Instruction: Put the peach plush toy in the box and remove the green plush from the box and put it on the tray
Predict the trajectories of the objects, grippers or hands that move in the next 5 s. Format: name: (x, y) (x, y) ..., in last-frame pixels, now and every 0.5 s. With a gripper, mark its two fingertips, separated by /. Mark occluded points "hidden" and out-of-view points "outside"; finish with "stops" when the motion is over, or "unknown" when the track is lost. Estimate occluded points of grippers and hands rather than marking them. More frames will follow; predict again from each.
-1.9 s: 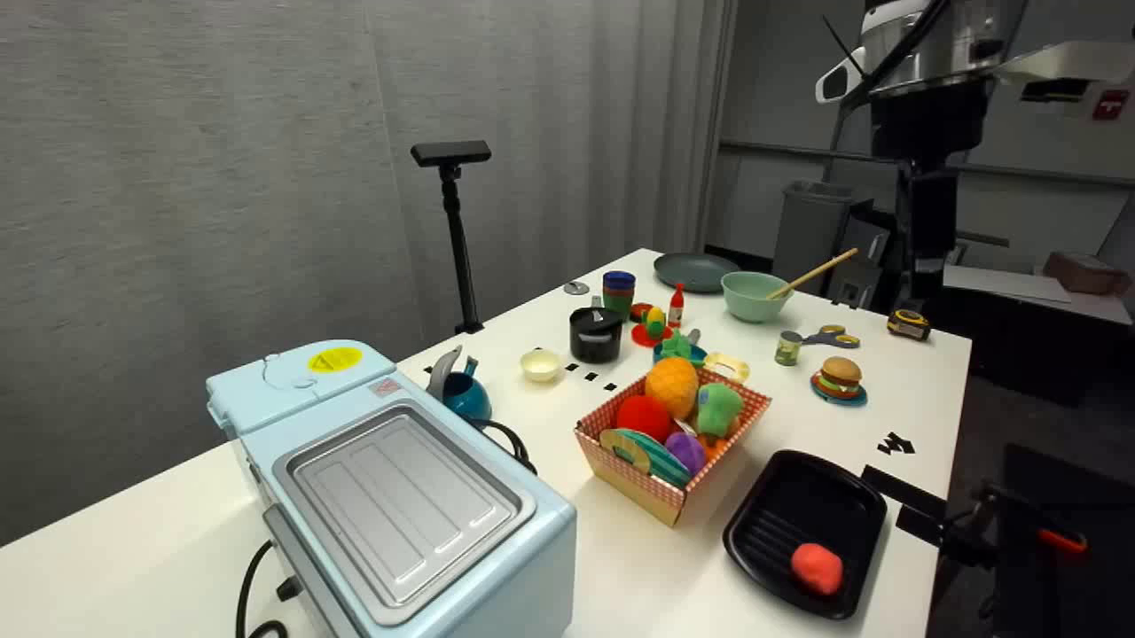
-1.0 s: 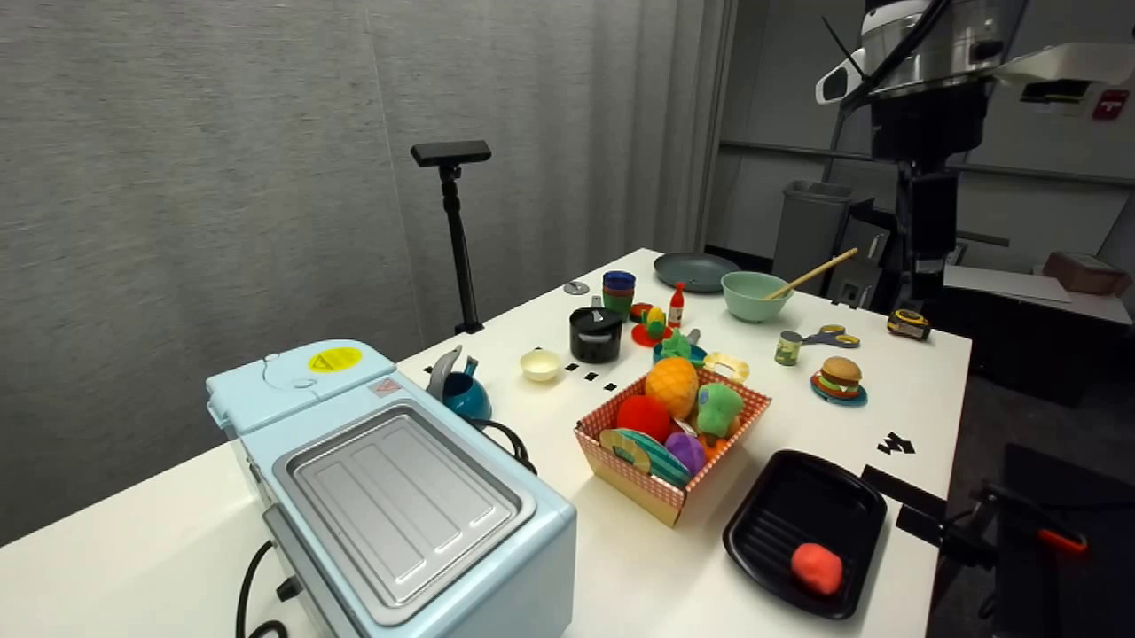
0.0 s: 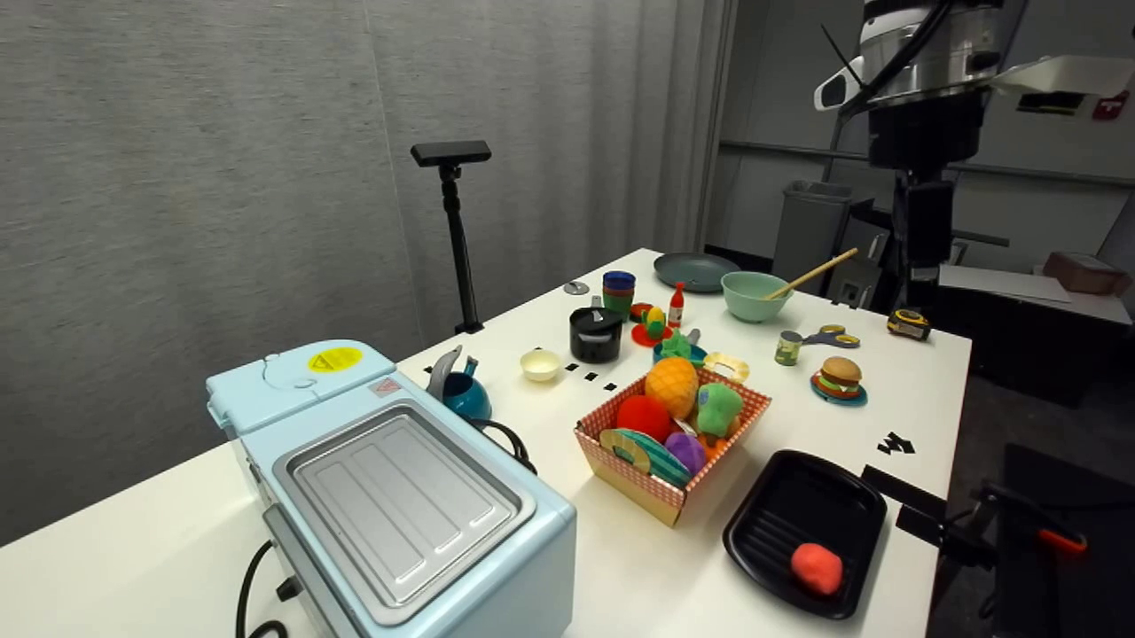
gripper: (911, 273)/(919, 301) (876, 308)/(880, 342) (873, 316)/(877, 351) (833, 364)/(832, 403) (821, 425)/(819, 469) (820, 424)/(818, 468) (822, 431)/(820, 475) (818, 476)/(814, 522) (816, 516)/(812, 566) (824, 537)/(822, 588) (820, 563)/(819, 592)

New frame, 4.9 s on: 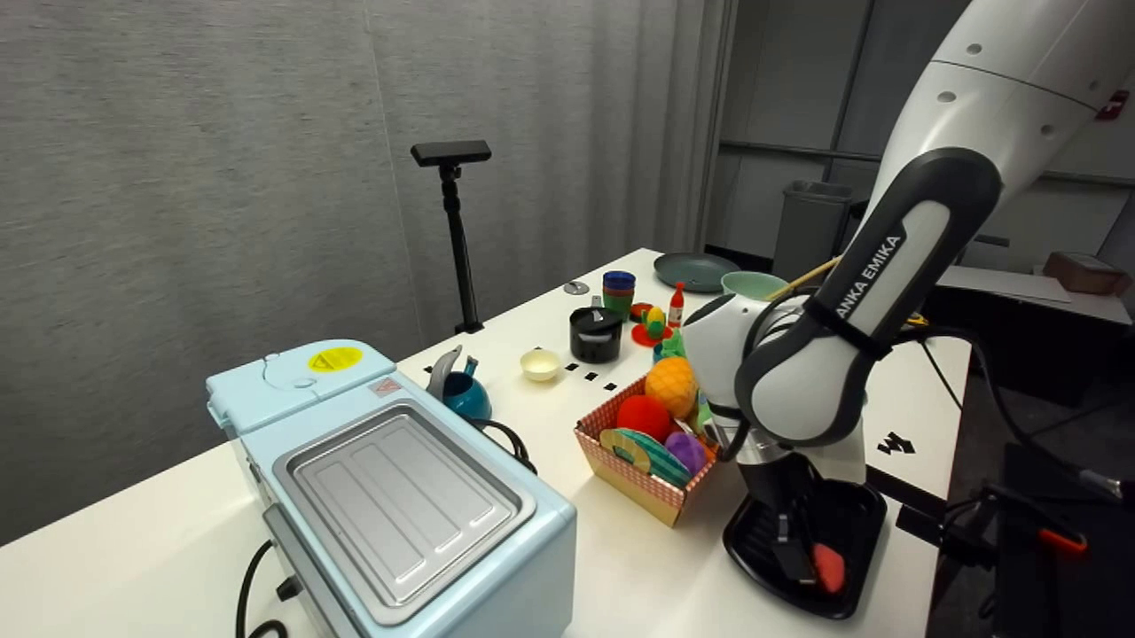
peach plush toy: (819, 567) (827, 565) (848, 536) (822, 470) (767, 426) (721, 410) (681, 399) (685, 418) (689, 436) (692, 450) (692, 450)
gripper: (820, 556)/(819, 593) (823, 572)/(822, 586) (848, 545)/(847, 556) (828, 476)/(828, 488) (739, 404)/(736, 413) (689, 378)/(684, 385) (677, 400)/(672, 407) (697, 402)/(681, 428) (717, 391)/(694, 427) (725, 366)/(699, 398) (729, 380)/(703, 411)

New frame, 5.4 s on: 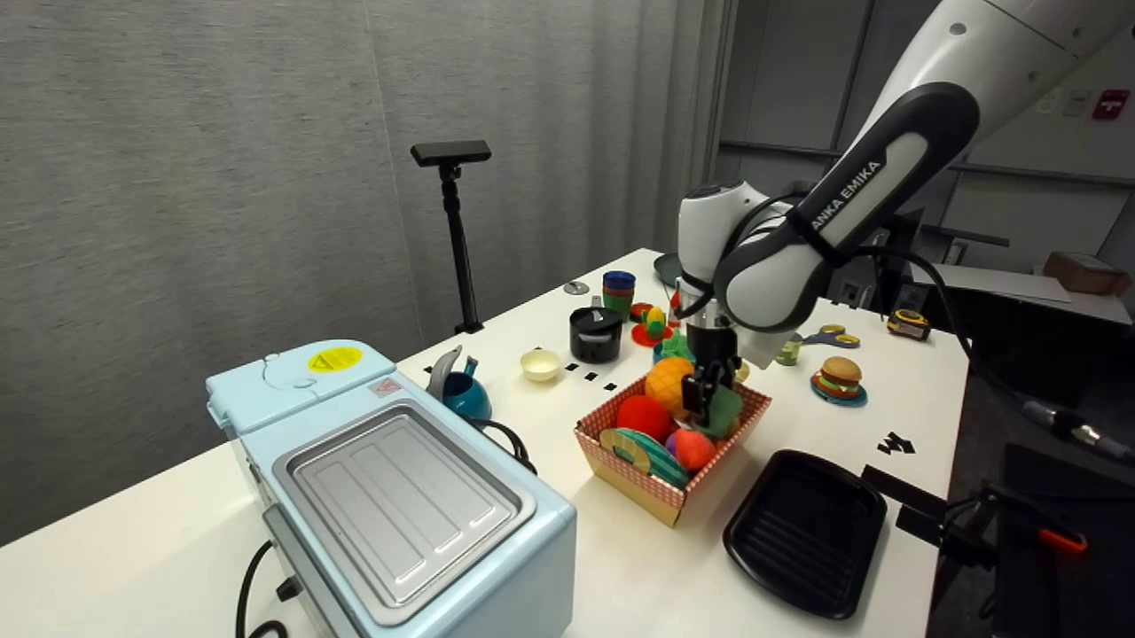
green pear plush: (716, 411) (716, 418) (733, 426) (758, 436) (781, 459) (804, 487) (807, 486) (809, 492) (819, 512) stops
pineapple plush: (672, 379) (672, 379) (680, 382) (691, 385) (695, 386) (695, 386) (695, 386) (694, 386) (679, 381) (669, 378) (669, 378)
gripper: (725, 397)/(704, 423) (720, 410)/(712, 421) (725, 422)/(719, 430) (744, 418)/(739, 428) (791, 453)/(787, 464) (801, 476)/(795, 488) (810, 464)/(789, 498) (792, 438)/(768, 473) (771, 429)/(746, 460) (781, 435)/(756, 469) (825, 443)/(806, 482)

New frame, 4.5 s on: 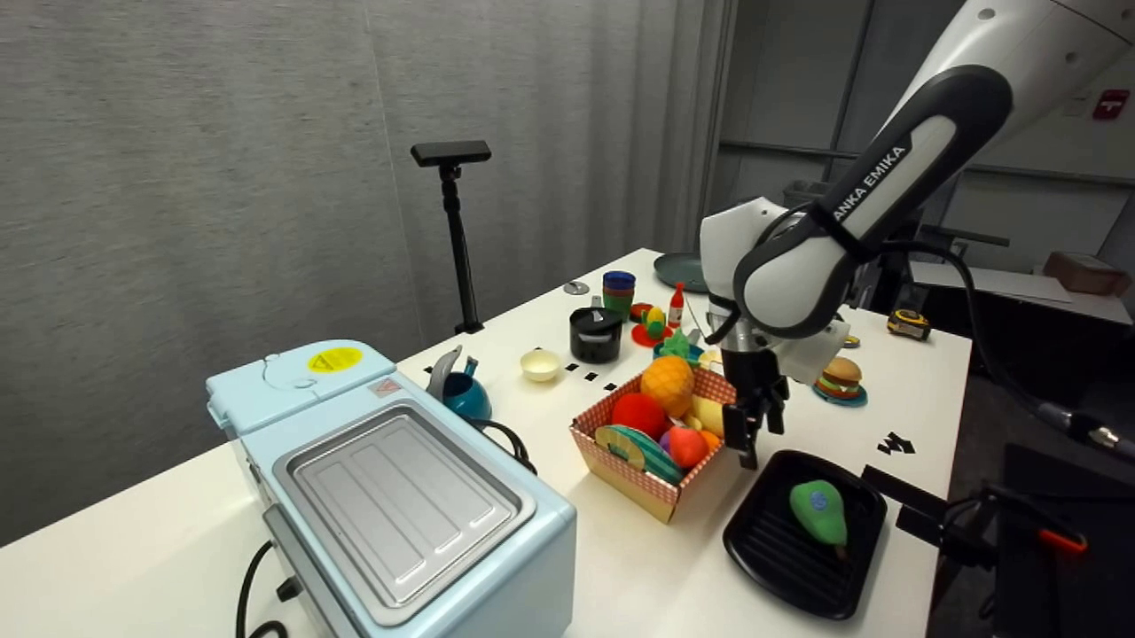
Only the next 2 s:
gripper: (777, 433)/(752, 466) (823, 445)/(804, 483) (822, 415)/(808, 457) (799, 383)/(782, 424) (789, 375)/(771, 415)

